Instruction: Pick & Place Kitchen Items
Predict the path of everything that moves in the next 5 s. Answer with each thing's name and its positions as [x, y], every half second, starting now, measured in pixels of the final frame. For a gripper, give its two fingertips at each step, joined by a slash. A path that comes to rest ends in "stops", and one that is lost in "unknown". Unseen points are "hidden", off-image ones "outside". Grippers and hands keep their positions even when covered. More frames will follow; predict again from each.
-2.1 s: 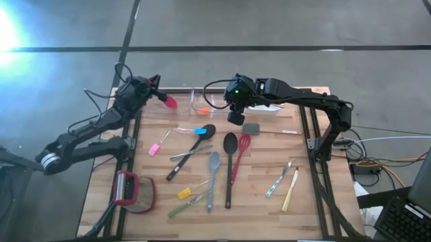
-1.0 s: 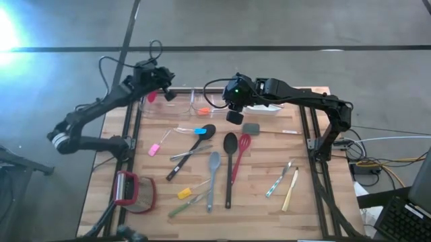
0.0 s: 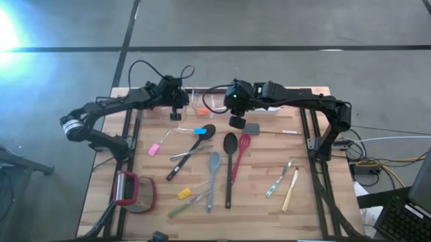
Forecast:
robot's left gripper: [186, 99]/[186, 100] [183, 101]/[183, 107] [168, 86]/[170, 93] [153, 110]/[156, 115] [142, 121]/[144, 124] [140, 115]/[141, 117] [142, 108]/[144, 110] [151, 100]/[153, 102] [177, 104]/[178, 106] [186, 122]/[186, 124] [187, 126]/[187, 129]
robot's right gripper: [230, 109]/[231, 106] [231, 108]/[232, 105] [231, 107]/[232, 104] [228, 105]/[229, 102] [228, 104]/[229, 101] [228, 104]/[229, 101] [230, 106]/[231, 103] [251, 115]/[251, 113] [266, 117]/[267, 115] [266, 124]/[267, 123] [262, 146]/[262, 144]

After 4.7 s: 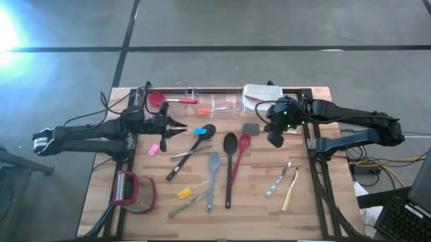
robot's left gripper: [187, 126]/[187, 128] [187, 126]/[187, 129] [186, 130]/[186, 133] [184, 129]/[184, 135] [187, 145]/[186, 153] [191, 175]/[187, 184] [199, 189]/[197, 198] [194, 199]/[195, 207] [194, 195]/[196, 203] stops
robot's right gripper: [264, 131]/[264, 130] [258, 154]/[258, 153] [243, 164]/[243, 163] [251, 151]/[251, 150] [254, 147]/[254, 145] stops

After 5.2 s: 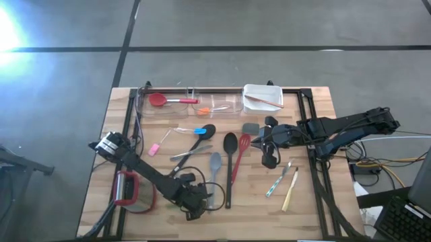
green-handled knife: [189, 203] hidden [212, 169] [217, 161] [222, 152] [229, 148] [232, 148] [240, 130] [253, 113] [265, 101] [267, 99]
robot's left gripper: [197, 198]/[198, 201] [198, 198]/[198, 202] [211, 165]/[212, 169] [217, 151]/[217, 156] [223, 141]/[223, 146] [232, 141]/[232, 146] [236, 142]/[235, 146] [229, 136]/[229, 146] [212, 126]/[214, 135] [208, 123]/[210, 131] [207, 120]/[209, 128]
robot's right gripper: [251, 146]/[251, 144] [251, 146]/[251, 144] [250, 147]/[250, 145] [240, 155]/[239, 153] [236, 153]/[236, 146] [230, 152]/[230, 143] [228, 147]/[228, 145] [236, 137]/[236, 135] [265, 104]/[266, 103] [273, 102]/[274, 101] [274, 105]/[275, 104]

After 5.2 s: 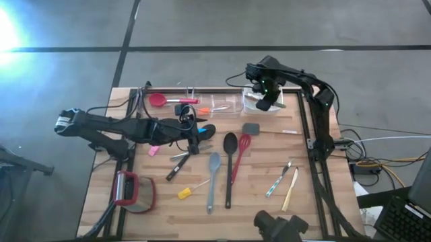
robot's right gripper: [273, 106]/[274, 105] [272, 107]/[272, 106] [271, 106]/[274, 102] [273, 103]/[276, 99] [270, 128]/[272, 124] [272, 131]/[273, 128] [265, 126]/[267, 122] [259, 131]/[260, 125] [262, 132]/[263, 126] [260, 134]/[261, 129] [261, 133]/[261, 131]

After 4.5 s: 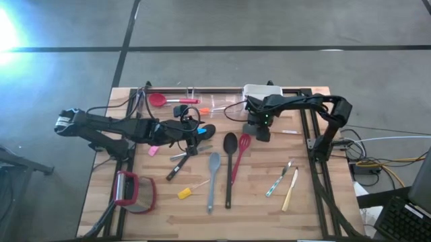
gray spatula with wooden handle: [269, 130] [268, 126] [266, 122] [259, 111] [244, 93] [239, 89] [231, 90] [227, 92] [225, 94] [223, 95] [222, 97]
robot's left gripper: [204, 122]/[206, 130] [204, 122]/[206, 130] [204, 122]/[206, 130] [193, 107]/[196, 116] [182, 100]/[185, 109] stops
robot's right gripper: [260, 134]/[261, 129] [261, 133]/[261, 131] [267, 131]/[268, 130] [251, 106]/[252, 105] [237, 94]/[237, 93] [237, 91]/[236, 89] [223, 93]/[222, 92] [221, 100]/[220, 99] [220, 100]/[220, 98] [219, 102]/[217, 95] [223, 96]/[222, 88]

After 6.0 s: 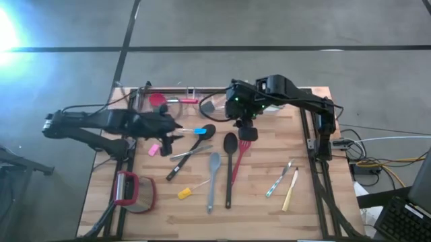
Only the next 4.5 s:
silver table knife: [191, 152] [191, 152] [191, 152] [191, 152] [191, 152] [191, 152] [191, 152] [201, 145] [211, 138] [221, 130]
robot's left gripper: [182, 128]/[184, 136] [189, 143]/[189, 151] [186, 149]/[186, 156] [182, 151]/[182, 158] [181, 152]/[180, 158] [182, 153]/[181, 159] [180, 150]/[180, 157] [181, 153]/[180, 155] [185, 147]/[185, 148] [221, 130]/[221, 133]
robot's right gripper: [235, 126]/[234, 121] [241, 125]/[240, 122] [256, 124]/[257, 121] [257, 128]/[257, 125] [256, 128]/[256, 125] [255, 128]/[255, 125] [255, 128]/[255, 125] [253, 127]/[254, 125] [260, 129]/[261, 126] [258, 119]/[258, 117]

